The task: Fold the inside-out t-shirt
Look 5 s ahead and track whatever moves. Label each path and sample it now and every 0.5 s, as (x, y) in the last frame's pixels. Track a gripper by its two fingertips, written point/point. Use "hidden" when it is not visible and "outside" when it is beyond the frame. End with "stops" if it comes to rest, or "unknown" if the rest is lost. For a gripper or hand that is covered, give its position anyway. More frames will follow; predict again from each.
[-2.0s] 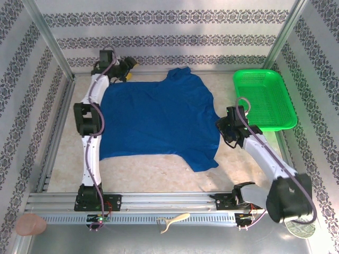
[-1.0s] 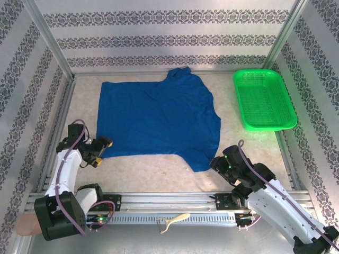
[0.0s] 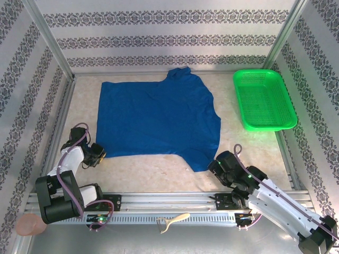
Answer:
blue t-shirt: (161, 118) (161, 118) (161, 118) (162, 114) (161, 113) (160, 110) (160, 108) (160, 107) (159, 106) (159, 106) (160, 108)
robot's left gripper: (102, 157)/(104, 155) (103, 155)/(103, 155) (103, 155)/(103, 155) (98, 136)/(98, 136) (97, 131)/(97, 131) (97, 127)/(97, 127) (99, 120)/(99, 120) (99, 113)/(104, 108) (103, 124)/(109, 117) (107, 126)/(113, 119) (106, 128)/(112, 122)
robot's right gripper: (211, 167)/(218, 175) (206, 164)/(212, 171) (210, 169)/(210, 169) (207, 152)/(207, 152) (208, 141)/(208, 141) (204, 119)/(204, 120) (201, 101)/(201, 101) (199, 86)/(206, 91) (206, 118)/(216, 124) (202, 122)/(211, 126) (214, 133)/(214, 133)

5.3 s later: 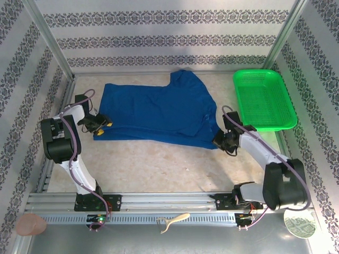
robot's left gripper: (103, 131)/(110, 126) (101, 134)/(107, 128) (99, 123)/(106, 116) (99, 122)/(106, 116) (99, 120)/(106, 114) (100, 120)/(106, 114) (107, 126)/(113, 120) (110, 131)/(117, 125) (111, 131)/(117, 125) (111, 131)/(117, 125) (110, 134)/(117, 128)
robot's right gripper: (217, 145)/(217, 145) (214, 136)/(219, 140) (197, 134)/(205, 138) (194, 139)/(200, 142) (192, 124)/(192, 124) (185, 114)/(193, 119) (205, 134)/(217, 136) (197, 135)/(209, 133) (208, 135)/(208, 135) (219, 133)/(220, 133) (220, 149)/(220, 149)

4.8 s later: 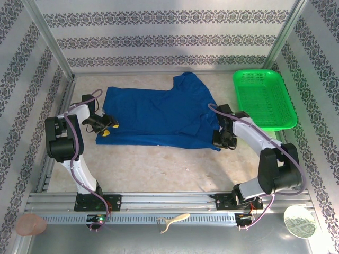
robot's left gripper: (110, 133)/(117, 127) (109, 132)/(116, 127) (101, 122)/(110, 116) (99, 129)/(108, 124) (99, 127)/(108, 121) (99, 123)/(108, 118) (97, 118)/(106, 113) (99, 120)/(106, 116) (101, 125)/(106, 122) (105, 124)/(105, 123) (104, 118)/(104, 118)
robot's right gripper: (219, 147)/(220, 147) (218, 139)/(224, 141) (205, 121)/(214, 124) (193, 126)/(202, 129) (190, 131)/(199, 134) (190, 125)/(190, 125) (187, 113)/(188, 114) (194, 107)/(202, 111) (198, 107)/(206, 110) (201, 114)/(201, 114) (205, 106)/(205, 107)

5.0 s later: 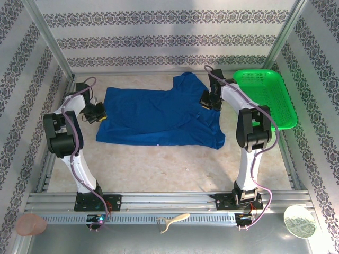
blue t-shirt: (163, 115) (163, 114) (162, 113) (162, 111) (161, 109) (160, 108) (160, 108) (161, 109) (161, 120) (161, 127) (161, 128)
robot's left gripper: (104, 118)/(104, 118) (104, 117)/(104, 117) (104, 116)/(104, 116) (103, 116)/(103, 116) (98, 110)/(105, 104) (101, 131)/(108, 124) (103, 135)/(109, 129) (105, 131)/(105, 131) (102, 148)/(102, 148) (85, 141)/(91, 131) (94, 126)/(105, 121)
robot's right gripper: (205, 107)/(205, 107) (194, 111)/(202, 114) (197, 114)/(197, 114) (195, 97)/(198, 98) (204, 117)/(214, 121) (206, 135)/(217, 139) (210, 136)/(211, 137) (217, 138)/(218, 138) (223, 150)/(224, 150) (223, 142)/(231, 145) (186, 124)/(194, 125)

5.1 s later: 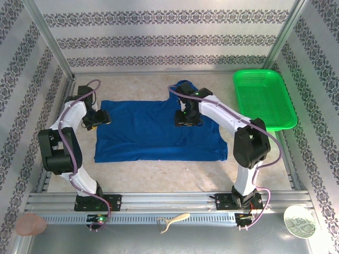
blue t-shirt: (161, 128) (161, 128) (161, 128) (161, 128) (161, 128) (161, 127) (163, 125) (164, 121) (163, 129) (163, 132) (163, 133)
robot's left gripper: (96, 127)/(107, 123) (97, 138)/(109, 134) (99, 103)/(111, 98) (102, 99)/(113, 94) (101, 103)/(113, 97) (106, 101)/(111, 98) (109, 99)/(109, 99) (104, 98)/(104, 98) (103, 107)/(103, 107) (103, 115)/(103, 115) (97, 121)/(103, 114)
robot's right gripper: (179, 125)/(188, 125) (180, 127)/(190, 127) (196, 79)/(206, 83) (189, 77)/(197, 81) (189, 78)/(196, 82) (186, 83)/(187, 84) (194, 76)/(194, 76) (199, 72)/(199, 72) (204, 90)/(204, 91) (208, 105)/(208, 105) (208, 119)/(215, 123)

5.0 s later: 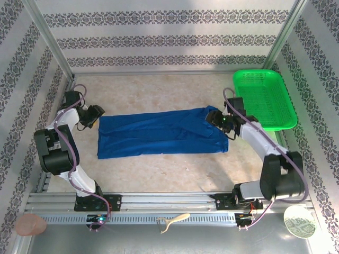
robot's left gripper: (97, 121)/(103, 114) (107, 116)/(113, 108) stops
robot's right gripper: (208, 119)/(215, 124) (189, 107)/(197, 109) (192, 116)/(192, 116) (192, 121)/(192, 121) (200, 135)/(208, 138) (202, 125)/(210, 128) (206, 136)/(209, 137) (206, 128)/(214, 132) (203, 133)/(211, 135) (207, 136)/(207, 136) (209, 145)/(215, 147)

